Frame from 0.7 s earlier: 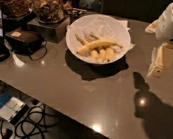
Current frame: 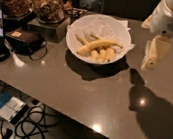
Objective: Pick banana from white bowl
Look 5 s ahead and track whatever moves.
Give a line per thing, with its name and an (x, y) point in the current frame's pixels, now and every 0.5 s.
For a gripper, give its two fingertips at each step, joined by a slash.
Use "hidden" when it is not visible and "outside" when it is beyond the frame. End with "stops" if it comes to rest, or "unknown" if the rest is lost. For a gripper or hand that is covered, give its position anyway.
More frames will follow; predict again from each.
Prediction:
robot gripper: (145, 70)/(142, 25) (138, 64)/(135, 23) (130, 58)/(128, 20) (122, 53)/(121, 19) (115, 49)/(114, 20) (108, 45)/(108, 21) (104, 45)/(104, 24) (102, 46)/(102, 28) (100, 47)/(101, 31) (99, 48)/(100, 34) (99, 50)/(99, 36)

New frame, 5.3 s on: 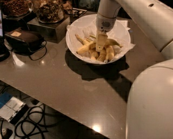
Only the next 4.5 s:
yellow banana: (98, 44) (99, 44) (99, 45) (99, 44) (96, 42) (95, 40) (91, 40) (87, 38) (82, 37) (75, 38)
robot gripper: (99, 52)/(99, 37) (99, 51)/(100, 39) (99, 50)/(100, 41) (98, 49)/(99, 41) (96, 46)/(97, 39) (95, 45)/(96, 37) (92, 44)/(93, 37) (87, 43)/(88, 35) (82, 42)/(83, 33) (76, 43)/(77, 34)

